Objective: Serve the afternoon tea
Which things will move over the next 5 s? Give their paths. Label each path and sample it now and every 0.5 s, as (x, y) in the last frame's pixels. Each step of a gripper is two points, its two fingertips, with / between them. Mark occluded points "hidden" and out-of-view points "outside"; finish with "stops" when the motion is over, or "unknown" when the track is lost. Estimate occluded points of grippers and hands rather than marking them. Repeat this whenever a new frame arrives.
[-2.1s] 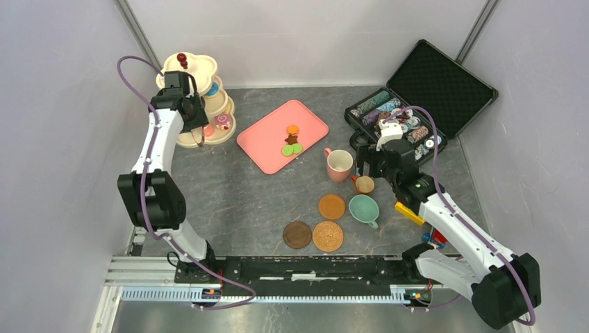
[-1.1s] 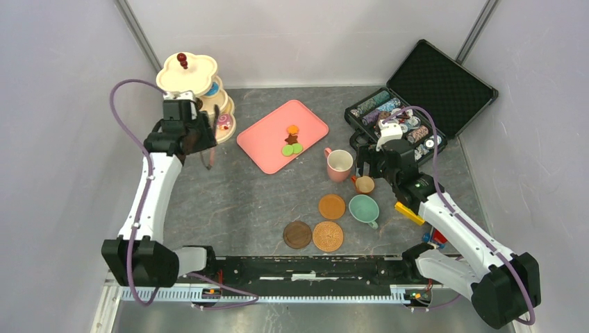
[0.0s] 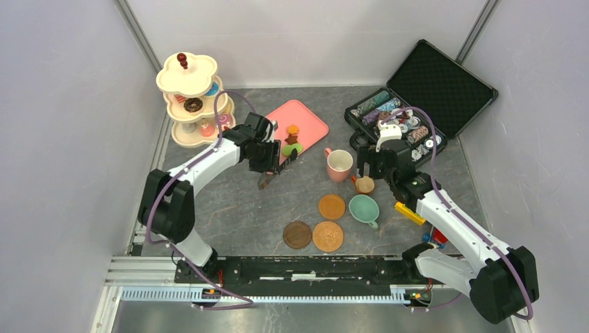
black-tipped tongs: (276, 166) (278, 163) (278, 163) (266, 138) (235, 109) (211, 90) (210, 89) (210, 87) (222, 93) (257, 113) (286, 137)
green macaron: (287, 150) (287, 150) (286, 149) (276, 117) hidden hidden hidden hidden hidden (204, 69) (204, 69)
robot's left gripper: (268, 172)/(280, 172) (271, 167)/(282, 168) (272, 168)/(280, 169) (263, 146)/(271, 147) (228, 100)/(238, 100) (205, 88)/(214, 87) (203, 91)/(211, 90) (200, 90)/(213, 88) (208, 86)/(220, 85) (253, 120)/(265, 121) (280, 143)/(291, 144)

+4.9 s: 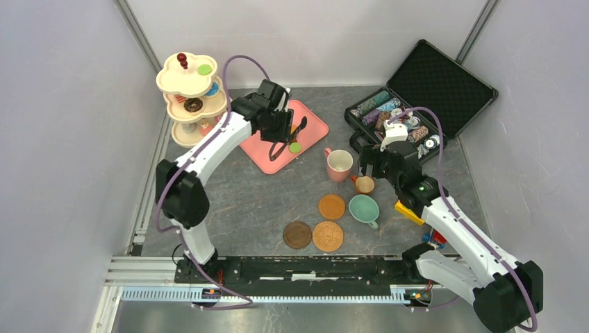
black-tipped tongs: (285, 137) (287, 139) (289, 137) (288, 138) (250, 124) (202, 104) (181, 103) (180, 97) (181, 94) (180, 95) (232, 98)
orange cookie: (293, 130) (293, 130) hidden hidden hidden hidden hidden hidden hidden hidden (172, 79)
robot's left gripper: (279, 141)/(290, 142) (279, 145)/(291, 147) (281, 141)/(293, 142) (282, 144)/(289, 145) (273, 133)/(279, 134) (209, 105)/(217, 104) (168, 110)/(176, 108) (174, 103)/(181, 100) (171, 101)/(182, 97) (173, 103)/(185, 98) (226, 105)/(239, 104)

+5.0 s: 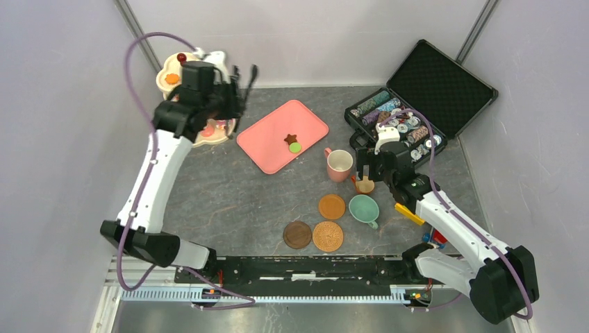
black-tipped tongs: (237, 98) (283, 140) (292, 151) (290, 152) (286, 155) (284, 155) (282, 151) (265, 127) (207, 106) (199, 107) (199, 105)
robot's left gripper: (232, 107)/(244, 106) (282, 150)/(293, 152) (285, 153)/(297, 153) (280, 155)/(293, 156) (279, 159)/(289, 160) (280, 159)/(287, 159) (278, 154)/(285, 154) (262, 129)/(270, 129) (202, 107)/(210, 105) (192, 109)/(200, 107) (191, 108)/(202, 105)

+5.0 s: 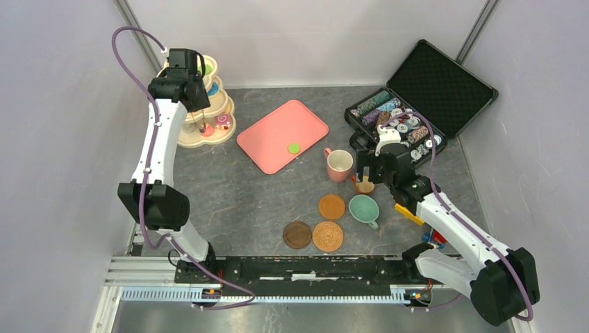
black-tipped tongs: (199, 105) (212, 106) (260, 127) (288, 161) (288, 162) (290, 155) (289, 155) (286, 159) (282, 162) (275, 157) (260, 136)
robot's left gripper: (191, 108)/(202, 105) (198, 105)/(211, 102) (259, 139)/(272, 141) (279, 164)/(291, 167) (279, 165)/(291, 168) (281, 158)/(293, 161) (281, 158)/(293, 160) (277, 164)/(289, 166) (275, 167)/(283, 169) (271, 163)/(282, 165) (275, 162)/(282, 163)

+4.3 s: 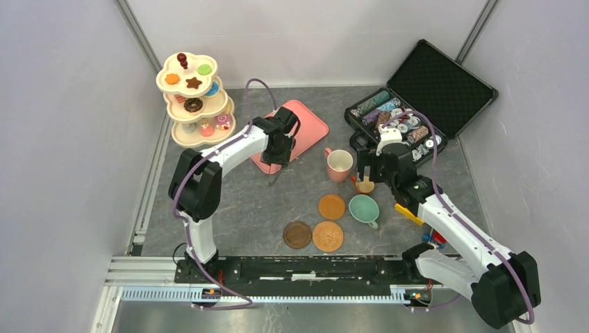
black-tipped tongs: (280, 164) (265, 143) (251, 122) (236, 102) (172, 80) (167, 75) (177, 78) (179, 79) (179, 80) (192, 90) (245, 133)
green macaron: hidden hidden hidden (242, 77) (162, 49) (157, 51) (168, 56) (174, 61) (178, 66) stops
robot's left gripper: (272, 164)/(283, 166) (275, 162)/(282, 163) (273, 158)/(280, 159) (235, 112)/(243, 112) (168, 85)/(176, 82) (165, 83)/(172, 79) (176, 85)/(182, 80) (175, 86)/(184, 80) (173, 87)/(183, 80) (190, 100)/(200, 95) (243, 143)/(255, 143)

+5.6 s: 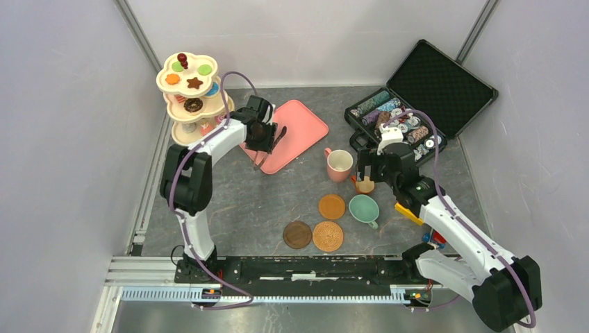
dark brown coaster: (297, 235) (297, 235) (297, 235) (297, 235) (295, 232) (292, 228) (277, 220) (253, 209) (231, 199) hidden hidden
robot's left gripper: (260, 150)/(271, 152) (253, 151)/(268, 155) (243, 140)/(267, 145) (283, 214)/(306, 224) (294, 237)/(305, 242) (290, 225)/(294, 226) (258, 210)/(263, 209) (222, 202)/(227, 200) (212, 193)/(227, 184) (228, 221)/(245, 211) (223, 200)/(236, 191)
robot's right gripper: (356, 166)/(382, 163) (361, 168)/(388, 163) (357, 174)/(383, 167) (352, 181)/(376, 172) (357, 181)/(382, 173) stops

